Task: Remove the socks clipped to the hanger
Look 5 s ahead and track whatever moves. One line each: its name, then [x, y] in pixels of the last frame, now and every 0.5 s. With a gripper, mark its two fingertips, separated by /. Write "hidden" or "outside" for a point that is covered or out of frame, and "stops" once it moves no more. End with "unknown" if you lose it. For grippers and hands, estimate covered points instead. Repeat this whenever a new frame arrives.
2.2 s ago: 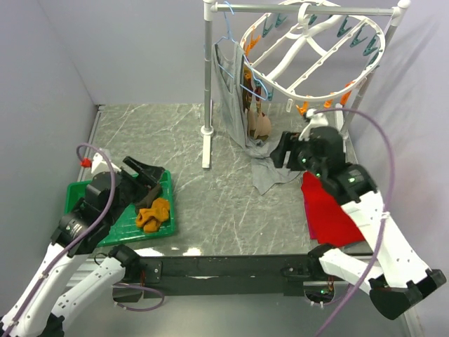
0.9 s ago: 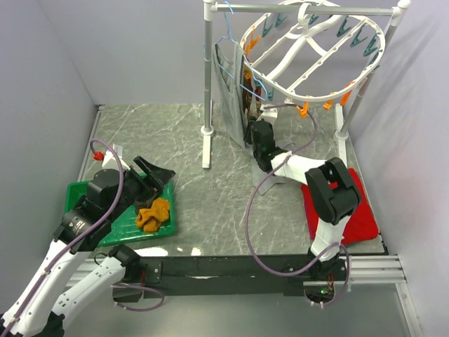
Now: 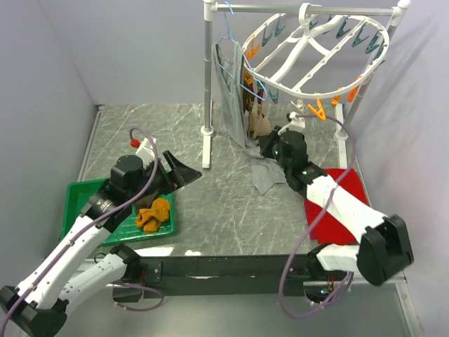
striped tan sock: [262, 117] [260, 117] [260, 116] [259, 110] [255, 125] [259, 136] [272, 145] [279, 146] [276, 147] [274, 150] [275, 155]
white round clip hanger: [316, 51] [312, 51] [313, 51] [313, 51] [312, 51] [312, 51] [309, 49] [302, 47] [307, 48] stops
robot's left gripper: [188, 180]/[200, 173] [196, 183]/[207, 177] [197, 184]/[211, 179] [202, 183]/[217, 178] [210, 176]/[224, 172] [230, 185]/[243, 184] [248, 190]/[263, 192] [255, 197]/[272, 202] [268, 195]/[268, 195] [271, 200]/[271, 200] [277, 210]/[277, 210]
robot's right gripper: [261, 139]/[261, 139] [256, 149]/[263, 150] [247, 132]/[264, 135] [259, 127]/[259, 127] [256, 141]/[256, 141] [253, 164]/[253, 164] [261, 178]/[261, 178] [267, 177]/[267, 177] [267, 180]/[267, 180] [279, 131]/[292, 131] [274, 105]/[291, 106]

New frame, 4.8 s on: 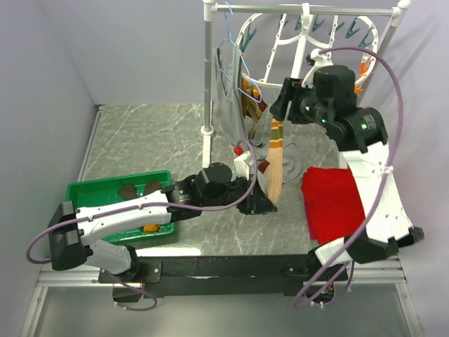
striped tan sock: [274, 154] [275, 157] [276, 157] [263, 206] [204, 191] [158, 186] [149, 209] [148, 205] stops
robot's left gripper: [276, 208]/[276, 208] [279, 212]/[279, 212] [280, 212]/[280, 213] [274, 215]/[275, 215] [210, 183]/[211, 183] [148, 176]/[148, 176] [139, 179]/[140, 179] [127, 183]/[151, 169] [205, 161]/[217, 158] [249, 130]/[266, 130] [261, 117]/[264, 117]
robot's right gripper: [272, 108]/[290, 110] [273, 103]/[288, 104] [272, 97]/[284, 98] [278, 93]/[281, 94] [275, 95]/[278, 95] [273, 95]/[277, 95] [273, 96]/[277, 97] [273, 96]/[276, 97] [269, 97]/[273, 97] [272, 97]/[276, 97] [280, 98]/[283, 99]

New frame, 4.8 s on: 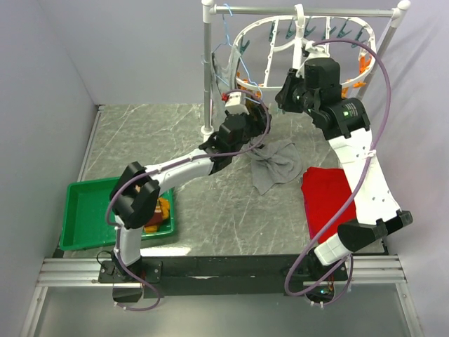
striped tan sock: [258, 114] [264, 122] [269, 133] [274, 145] [276, 147] [280, 151] [279, 156] [266, 178] [214, 192] [149, 182] [138, 192]
white round clip hanger: [302, 53] [309, 54] [305, 51] [299, 46] [300, 48] [298, 48] stops
robot's left gripper: [253, 118]/[270, 116] [267, 123]/[267, 123] [276, 128]/[276, 128] [277, 144]/[277, 144] [279, 144]/[279, 144] [283, 149]/[283, 149] [284, 150]/[284, 150] [271, 169]/[271, 169] [210, 172]/[210, 172] [138, 163]/[138, 163] [120, 180]/[144, 165]
robot's right gripper: [278, 98]/[281, 98] [282, 99]/[285, 99] [280, 104]/[293, 106] [278, 112]/[293, 113] [262, 107]/[275, 107] [259, 99]/[273, 99] [263, 98]/[269, 98] [267, 96]/[267, 96] stops

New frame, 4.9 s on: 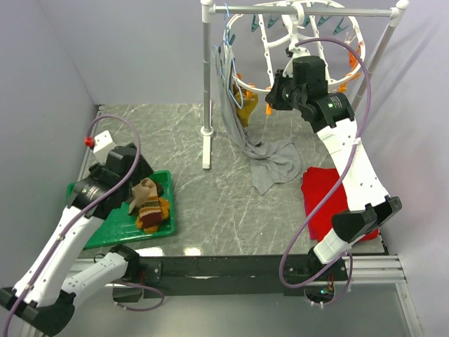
mustard yellow sock: [241, 103] [243, 104] [247, 106] [256, 117] [259, 126] [261, 127] [261, 128] [260, 131] [259, 133] [256, 136] [258, 140]
mustard yellow sock: [248, 107] [250, 108] [256, 111] [267, 119] [270, 126] [270, 127] [273, 132] [278, 137] [274, 137] [275, 136] [269, 133]
robot's left gripper: [120, 178]/[143, 165] [151, 161]/[165, 152] [233, 145]/[244, 143] [259, 135]/[274, 131] [257, 128]/[276, 124] [250, 139]/[270, 140] [249, 137]/[266, 140] [260, 145]/[273, 148] [258, 150]/[272, 152] [256, 151]/[258, 151] [262, 154]/[262, 154]
robot's right gripper: [268, 99]/[269, 99] [271, 99]/[272, 99] [279, 100]/[280, 100] [301, 100]/[302, 100] [303, 101]/[304, 101] [301, 101]/[302, 102] [301, 101]/[302, 101] [301, 101]/[302, 101] [301, 101]/[302, 101] [299, 101]/[303, 102] [293, 113]/[310, 116]

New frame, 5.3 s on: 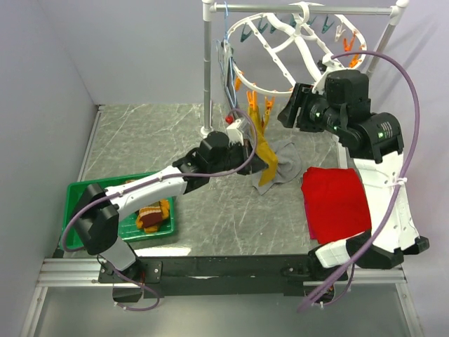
mustard yellow sock: [265, 147] [274, 161] [276, 160] [277, 167] [274, 176] [233, 184] [158, 188] [142, 199] [138, 204] stops
mustard yellow sock: [265, 133] [287, 144] [283, 140] [284, 142] [282, 142] stops
robot's left gripper: [267, 165]/[267, 165] [276, 178]/[276, 178] [279, 179]/[279, 179] [282, 180]/[282, 180] [282, 182]/[282, 182] [237, 185]/[237, 185] [160, 182]/[160, 182] [128, 196]/[148, 180] [149, 174]/[161, 162] [227, 175]/[242, 175] [269, 163]/[288, 171]
robot's right gripper: [280, 116]/[297, 118] [258, 116]/[274, 119] [266, 106]/[279, 109] [262, 106]/[275, 108] [265, 105]/[271, 105] [264, 104]/[269, 105] [262, 104]/[267, 105] stops

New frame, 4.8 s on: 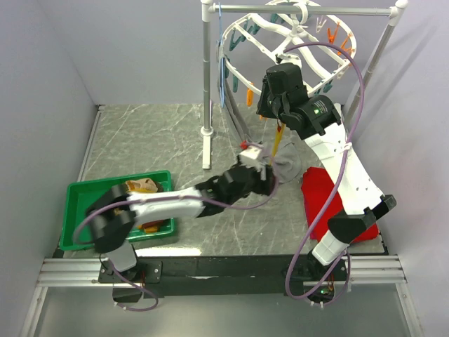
mustard yellow sock: [278, 142] [282, 142] [283, 144] [285, 149] [285, 157] [287, 158] [288, 159] [289, 159] [288, 160] [280, 188] [229, 195]
robot's left gripper: [260, 171]/[278, 178] [276, 157]/[293, 164] [282, 158]/[283, 159] [287, 163]/[287, 163] [285, 173]/[285, 173] [285, 176]/[285, 176] [289, 181]/[289, 181] [290, 182]/[290, 182] [290, 180]/[290, 180] [282, 188]/[282, 188] [253, 194]/[253, 194]
robot's right gripper: [260, 105]/[265, 105] [262, 105]/[267, 106] [262, 106]/[268, 107] [254, 110]/[276, 112] [264, 111]/[288, 112] [287, 111]/[310, 114] [281, 110]/[298, 112] [286, 108]/[296, 109] [288, 107]/[293, 108] [287, 106]/[292, 107] [285, 106]/[291, 107]

